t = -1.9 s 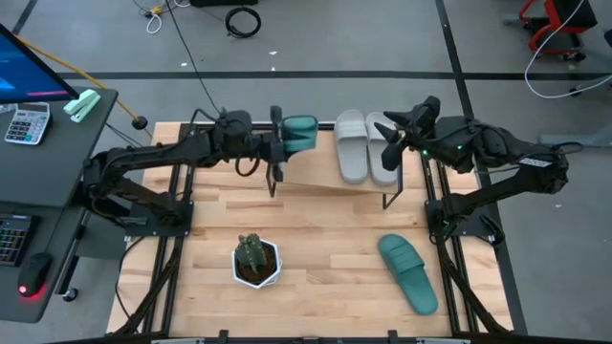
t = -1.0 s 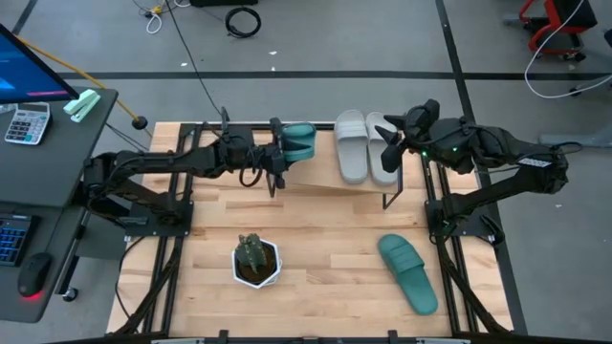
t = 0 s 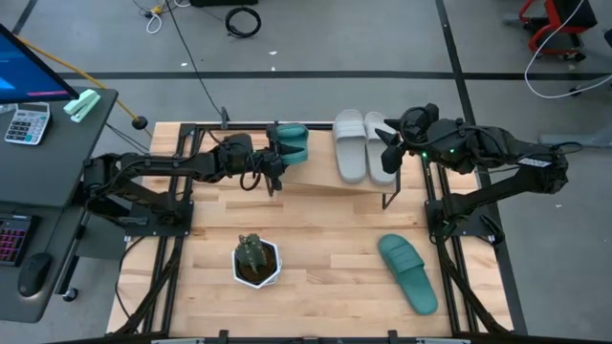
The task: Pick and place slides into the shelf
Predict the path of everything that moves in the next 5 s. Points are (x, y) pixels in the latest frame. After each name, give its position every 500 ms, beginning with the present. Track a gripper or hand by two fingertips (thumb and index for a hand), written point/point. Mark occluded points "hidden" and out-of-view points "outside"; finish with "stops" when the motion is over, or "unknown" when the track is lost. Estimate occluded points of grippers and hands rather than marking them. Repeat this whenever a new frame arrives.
robot's left gripper: (302, 148)/(303, 153) (299, 142)/(302, 158) (300, 156)/(302, 171) (300, 157)/(301, 175) (300, 150)/(301, 173) (303, 163)/(302, 187) (305, 159)/(308, 183) (307, 171)/(310, 194) (306, 159)/(310, 183) (274, 150)/(279, 175) (255, 150)/(261, 171)
robot's right gripper: (375, 130)/(384, 121) (375, 132)/(383, 123) (373, 135)/(381, 126) (372, 139)/(379, 129) (373, 140)/(380, 130) (373, 140)/(380, 131) (372, 141)/(380, 132) (353, 180)/(356, 169) (328, 195)/(330, 188) (315, 180)/(316, 179) (307, 177)/(307, 177)

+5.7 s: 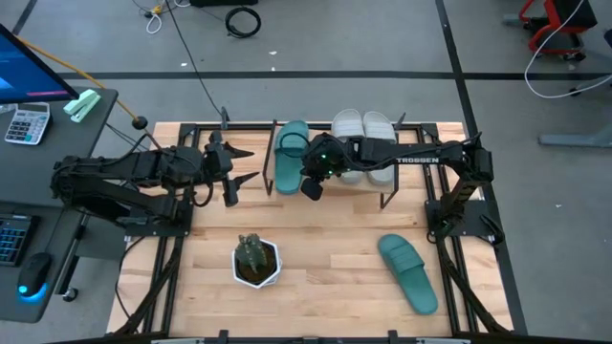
robot's right gripper: (300, 172)/(301, 172) (304, 169)/(304, 169) (306, 166)/(306, 166) (306, 152)/(306, 152) (303, 153)/(303, 153) (304, 159)/(305, 156) (306, 152)/(308, 147) (307, 151)/(309, 146) (305, 148)/(306, 144) (324, 154)/(327, 147) (383, 201)/(384, 193)

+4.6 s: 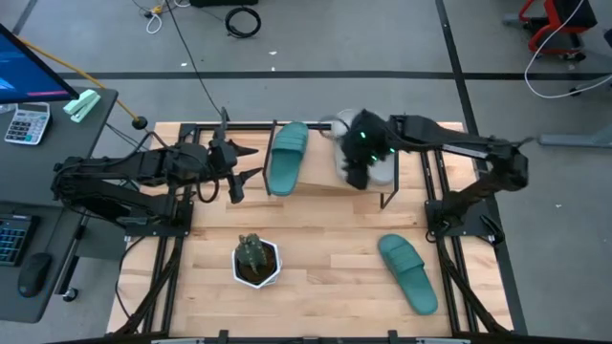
teal slide sandal: (407, 273) (407, 273) (407, 273) (407, 273) (407, 273) (407, 273) (406, 272) (402, 270) (398, 267) (378, 239) (340, 184)
robot's left gripper: (258, 151)/(263, 168) (269, 158)/(273, 175) (272, 160)/(276, 176) (273, 159)/(277, 176) (273, 159)/(277, 175) (273, 159)/(277, 175) (273, 157)/(277, 173) stops
robot's right gripper: (340, 168)/(342, 161) (398, 208)/(399, 200) (427, 234)/(430, 228) (413, 256)/(416, 248) (411, 268)/(409, 252) (419, 275)/(411, 256) (413, 267)/(407, 252) (411, 260)/(410, 259) (407, 264)/(407, 263) (379, 215)/(380, 214) (348, 158)/(348, 157)

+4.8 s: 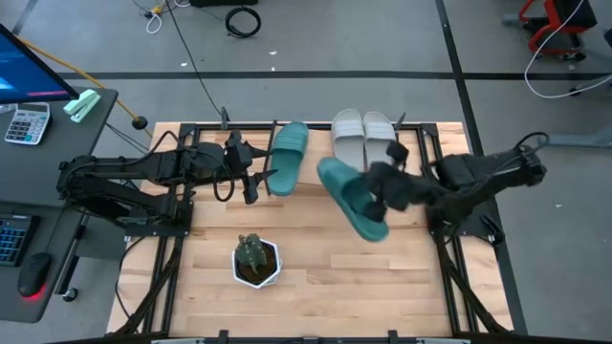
teal slide sandal: (352, 198) (321, 164) (317, 156) (312, 148) (318, 150) (321, 150) (321, 148) (322, 143) stops
robot's right gripper: (359, 177)/(359, 176) (333, 145)/(334, 144) (323, 130)/(323, 130) (325, 132)/(325, 132) (332, 134)/(332, 134) (335, 135)/(336, 134) (335, 132)/(336, 131) (333, 128)/(333, 128) (337, 125)/(337, 124) (337, 129)/(338, 128) (328, 135)/(332, 130)

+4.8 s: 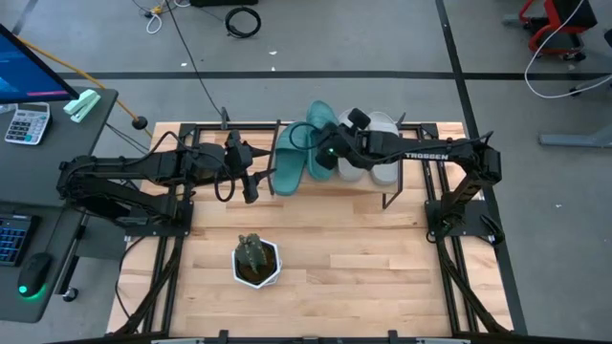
operator's hand: outside outside outside (371, 333)/(379, 313) (369, 328)/(377, 308) (369, 322)/(375, 304) (367, 321)/(372, 304) stops
robot's left gripper: (271, 153)/(276, 168) (271, 153)/(276, 168) (270, 151)/(276, 166) (268, 135)/(275, 149) (264, 125)/(273, 139) (263, 108)/(272, 120) (262, 105)/(271, 116) (262, 105)/(271, 116) (262, 105)/(271, 116) (261, 104)/(270, 116) (258, 100)/(267, 111)
robot's right gripper: (331, 132)/(333, 130) (330, 134)/(337, 123) (338, 90)/(345, 81) (331, 100)/(336, 94) (323, 94)/(326, 91) (322, 94)/(323, 90) (320, 99)/(321, 95) (316, 106)/(316, 103) (314, 107)/(314, 106) (316, 105)/(316, 104) (317, 101)/(317, 100)

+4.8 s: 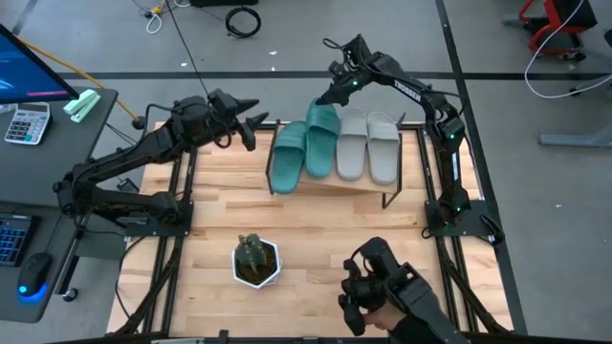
teal slide sandal: (321, 138) (321, 137) (321, 137) (319, 147) (323, 155) (322, 160) (321, 163) (320, 166) stops
operator's hand: (363, 318)/(369, 302) (363, 319)/(369, 303) (362, 320)/(368, 304) (365, 338)/(368, 323) outside outside outside outside outside outside outside
robot's left gripper: (259, 102)/(268, 113) (258, 100)/(267, 112) (258, 100)/(267, 112) (258, 100)/(267, 112) (257, 104)/(267, 115) (258, 104)/(266, 114) (259, 104)/(265, 113) (259, 105)/(266, 113) (259, 105)/(266, 113) (259, 105)/(266, 113) (267, 114)/(273, 123)
robot's right gripper: (316, 101)/(316, 101) (317, 101)/(317, 100) (316, 102)/(316, 101) (316, 103)/(316, 102) (318, 116)/(319, 116) (320, 125)/(321, 124) (319, 120)/(320, 119) (315, 126)/(319, 123) (314, 135)/(319, 131) (309, 131)/(316, 123) (315, 109)/(322, 101)

